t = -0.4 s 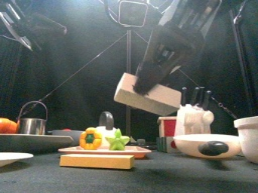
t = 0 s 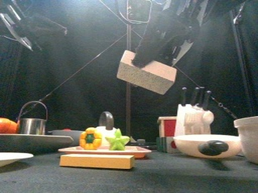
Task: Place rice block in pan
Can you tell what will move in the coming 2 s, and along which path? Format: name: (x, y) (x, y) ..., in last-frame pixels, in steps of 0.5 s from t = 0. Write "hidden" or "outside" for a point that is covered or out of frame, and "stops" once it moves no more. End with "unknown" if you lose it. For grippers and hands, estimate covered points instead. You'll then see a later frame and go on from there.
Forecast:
speckled white rice block: (147, 73) (166, 86) (180, 91) (188, 108) (202, 122)
robot's right gripper: (150, 60) (165, 77) (180, 89) (193, 102) (198, 115)

